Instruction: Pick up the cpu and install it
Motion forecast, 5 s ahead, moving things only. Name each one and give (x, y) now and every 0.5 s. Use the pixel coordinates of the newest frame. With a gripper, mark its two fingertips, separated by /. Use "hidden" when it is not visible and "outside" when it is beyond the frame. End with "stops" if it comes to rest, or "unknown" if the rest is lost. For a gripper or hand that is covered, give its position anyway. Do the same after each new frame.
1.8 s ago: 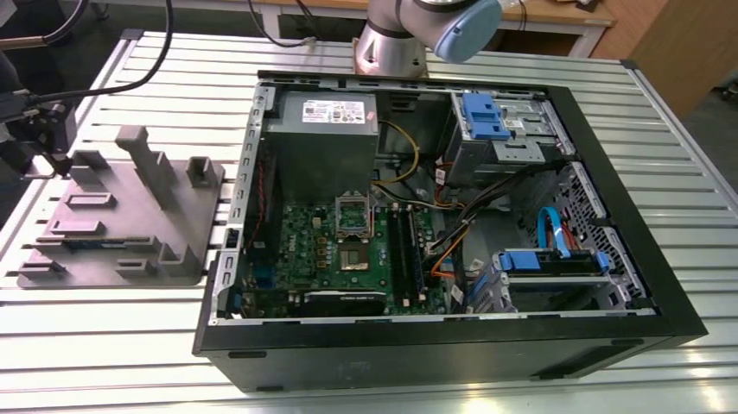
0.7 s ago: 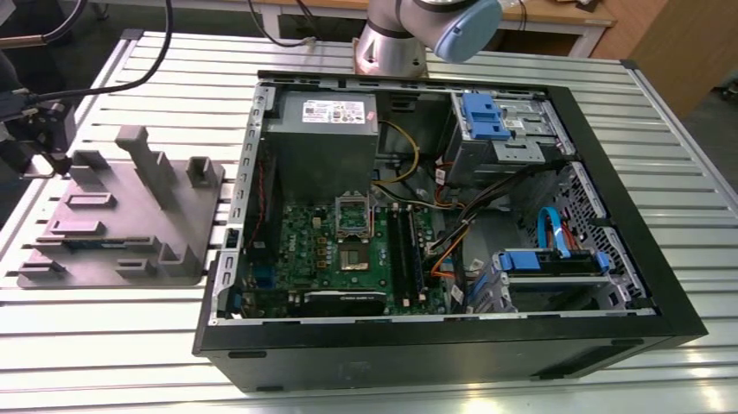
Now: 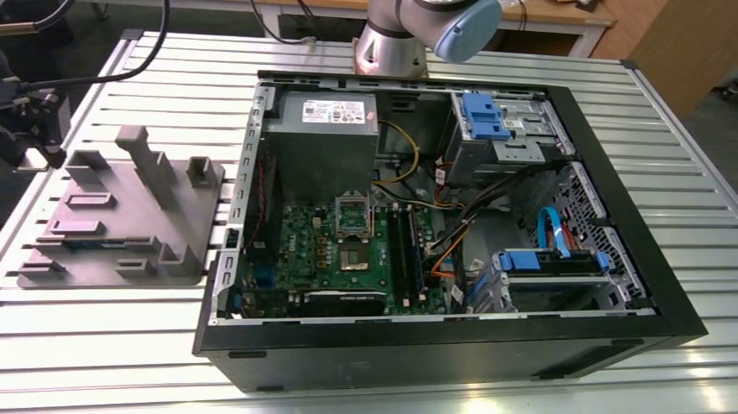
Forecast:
square silver CPU: (32, 160) (26, 152) (18, 143) (10, 132) (4, 124) (1, 117) (2, 115) (3, 114) (5, 113) (10, 113) (15, 113)
gripper: (61, 175)/(26, 174) (56, 168)/(20, 168) (48, 159)/(11, 158) (39, 149)/(1, 148) (31, 139)/outside (23, 130)/outside (22, 129)/outside (22, 129)/outside (27, 129)/outside (38, 129)/outside (44, 129)/(4, 128)

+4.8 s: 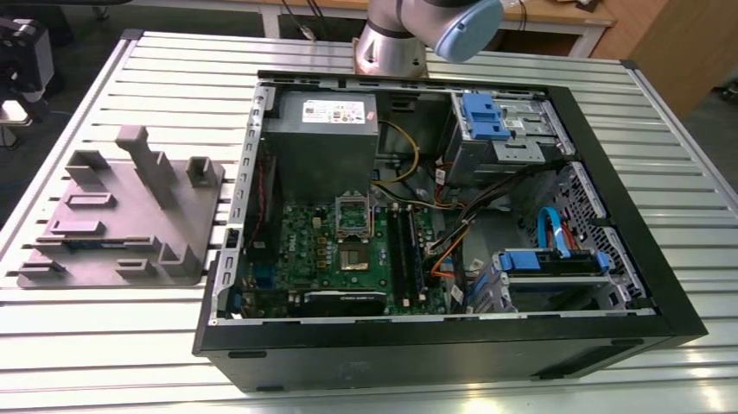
square silver CPU: (13, 113) (19, 113) (24, 113) (28, 113) (31, 113) (34, 114) (38, 114) (44, 114) (49, 114) (54, 114) (59, 114)
gripper: (42, 129)/(1, 128) (48, 129)/(8, 128) (53, 129)/(13, 128) (57, 129)/(17, 128) (60, 129)/(20, 128) (62, 129)/(23, 128) (67, 129)/(27, 128) (72, 129)/(33, 128) (77, 129)/(38, 128) (82, 129)/(43, 128) (86, 129)/(47, 128)

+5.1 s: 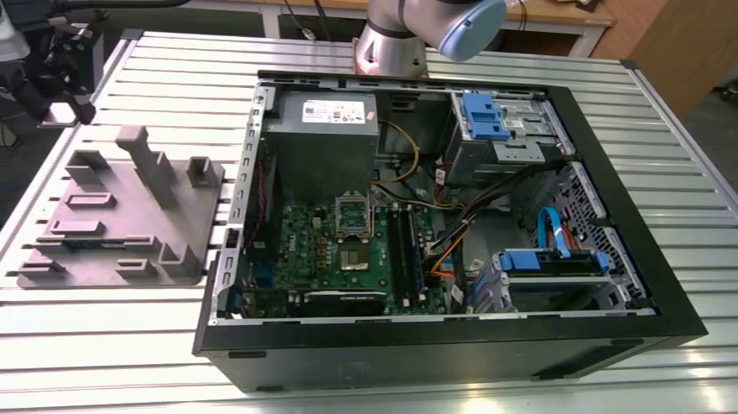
square silver CPU: (60, 114) (65, 114) (70, 114) (76, 115) (78, 115) (79, 115) (81, 115) (83, 115) (85, 115) (89, 115) (97, 115)
gripper: (87, 129)/(48, 128) (92, 130)/(53, 128) (97, 130)/(58, 129) (103, 130)/(63, 129) (107, 130)/(68, 129) (109, 130)/(70, 129) (110, 130)/(70, 128) (109, 129)/(70, 128) (109, 129)/(70, 128) (114, 129)/(75, 128) (121, 129)/(82, 128)

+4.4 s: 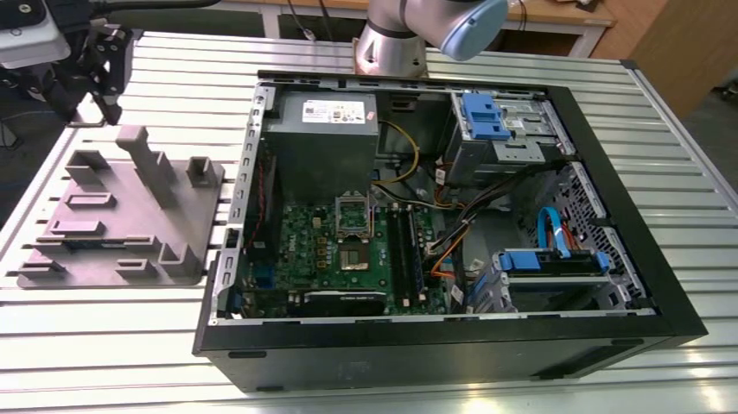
square silver CPU: (88, 115) (95, 115) (102, 115) (110, 115) (117, 115) (127, 115) (133, 116) (139, 116) (146, 116) (153, 117) (160, 117)
gripper: (113, 129)/(73, 128) (120, 129)/(81, 128) (128, 129)/(89, 128) (136, 129)/(97, 128) (143, 129)/(105, 128) (151, 130)/(112, 128) (158, 130)/(119, 129) (164, 130)/(126, 129) (171, 130)/(133, 129) (177, 130)/(139, 129) (184, 130)/(146, 129)

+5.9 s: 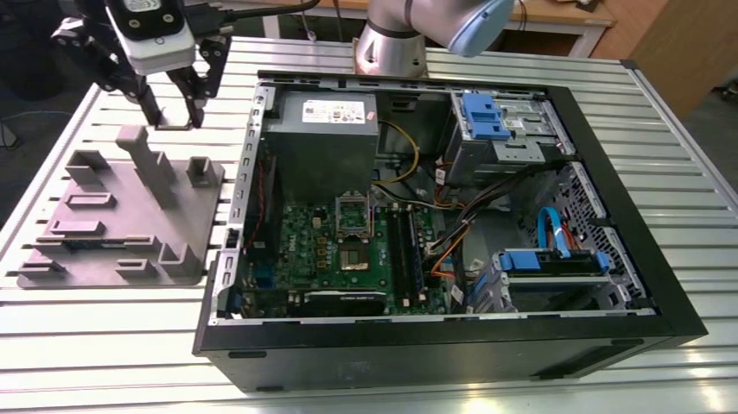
square silver CPU: (173, 117) (185, 118) (198, 119) (212, 120) (226, 121) (239, 122) (254, 123) (269, 123) (283, 124) (295, 125) (313, 125)
gripper: (198, 130)/(161, 129) (210, 131)/(172, 129) (222, 131)/(185, 130) (236, 131)/(198, 130) (249, 132)/(212, 131) (262, 132)/(226, 131) (275, 133)/(239, 132) (288, 133)/(252, 132) (303, 134)/(267, 133) (318, 134)/(282, 133) (333, 135)/(297, 134)

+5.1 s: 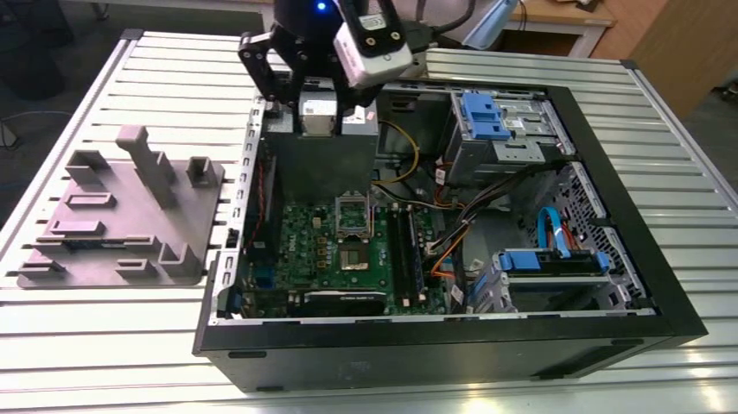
square silver CPU: (317, 125) (333, 127) (347, 128) (360, 129) (368, 130) (373, 130) (372, 131) (371, 133) (370, 135) (369, 141) (369, 148)
gripper: (336, 135)/(301, 134) (352, 136)/(317, 134) (367, 136)/(332, 135) (381, 137)/(347, 135) (392, 137)/(357, 136) (394, 137)/(360, 136) (395, 137)/(360, 136) (392, 138)/(358, 137) (390, 142)/(355, 141) (390, 149)/(355, 148) (390, 157)/(355, 156)

